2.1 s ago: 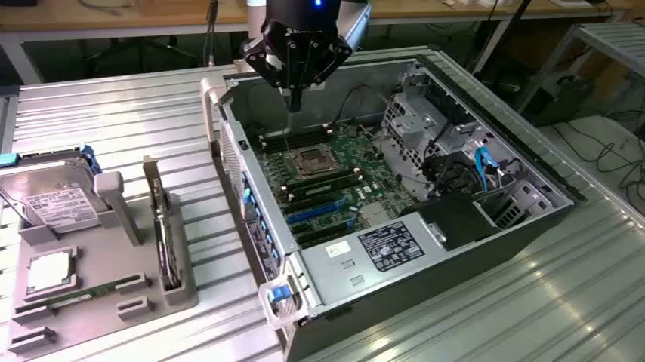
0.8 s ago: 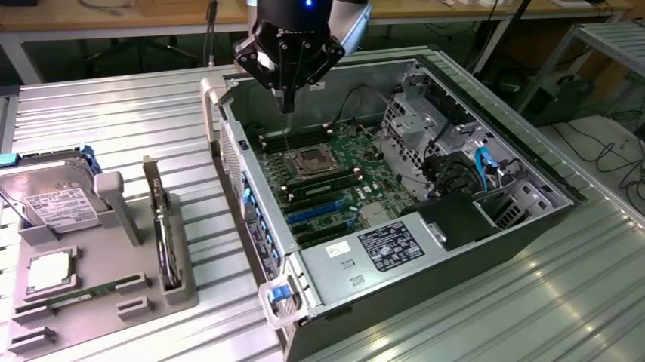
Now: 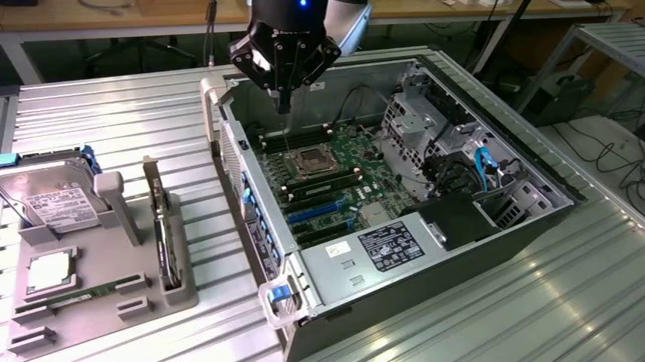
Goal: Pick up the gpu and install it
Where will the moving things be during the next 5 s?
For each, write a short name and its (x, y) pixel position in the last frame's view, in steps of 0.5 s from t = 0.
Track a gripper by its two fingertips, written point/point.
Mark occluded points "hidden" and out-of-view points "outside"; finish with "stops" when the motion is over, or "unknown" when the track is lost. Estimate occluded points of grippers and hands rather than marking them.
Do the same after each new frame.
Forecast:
gripper: (283, 110)/(282, 110) (281, 111)/(280, 111) (279, 111)/(278, 111) (277, 111)/(276, 111) (275, 112)/(275, 112) (273, 112)/(272, 112) (270, 113)/(269, 113) (267, 113)/(266, 113) (264, 114)/(264, 114) (260, 115)/(260, 115) (257, 115)/(257, 115)

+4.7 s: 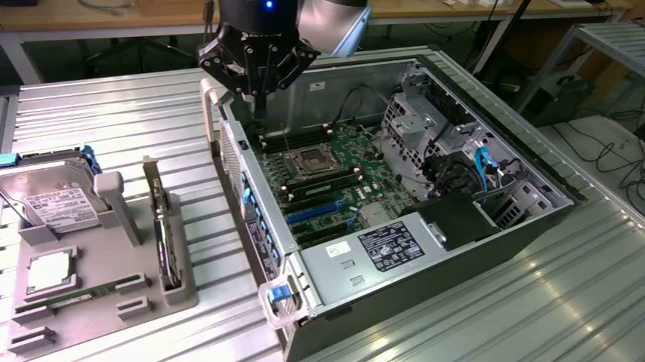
gripper: (259, 115)/(259, 115) (255, 116)/(255, 116) (250, 117)/(249, 117) (246, 118)/(245, 118) (242, 119)/(242, 119) (240, 119)/(239, 119) (237, 120)/(237, 120) (232, 121)/(232, 121) (224, 123)/(223, 123) (214, 125)/(213, 125) (203, 127)/(202, 127)

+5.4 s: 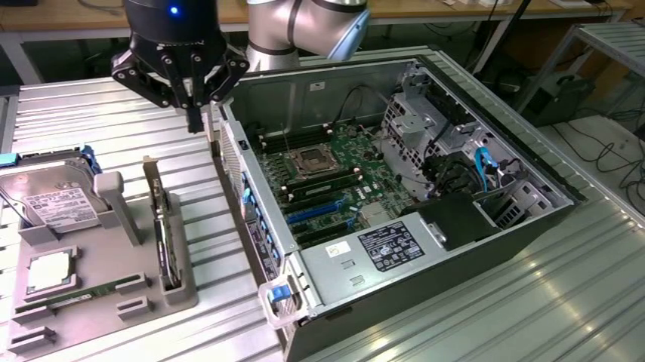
gripper: (196, 128)/(196, 128) (188, 130)/(187, 130) (180, 132)/(179, 132) (162, 135)/(162, 135) (153, 137)/(152, 138) (144, 140)/(143, 140) (136, 142)/(135, 142) (128, 144)/(127, 144) (121, 145)/(120, 145) stops

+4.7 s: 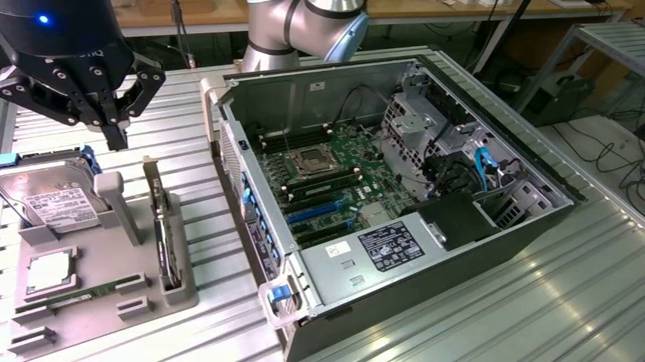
gripper: (120, 145)/(120, 145) (120, 145)/(120, 145) (121, 145)/(120, 145) (130, 144)/(110, 147) (139, 141)/(99, 148) (142, 143)/(96, 152) (144, 153)/(98, 162) (146, 158)/(100, 167) (146, 161)/(101, 170) stops

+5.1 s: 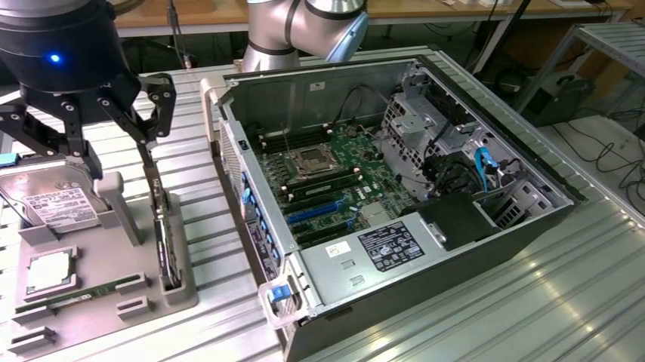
gripper: (147, 164)/(102, 174) (148, 166)/(102, 175) (148, 167)/(103, 176) (148, 168)/(103, 178) (149, 169)/(104, 179) (149, 171)/(104, 181) (150, 173)/(105, 182) (150, 174)/(106, 184) (151, 176)/(107, 186) (152, 178)/(108, 188) (153, 181)/(110, 191)

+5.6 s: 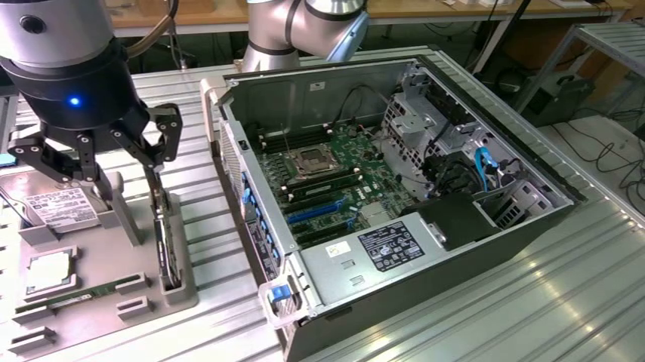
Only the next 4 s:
gripper: (154, 185)/(112, 195) (155, 188)/(113, 198) (156, 190)/(114, 199) (157, 191)/(115, 201) (157, 193)/(116, 203) (158, 195)/(117, 205) (159, 199)/(119, 208) (160, 202)/(121, 212) (162, 206)/(123, 216)

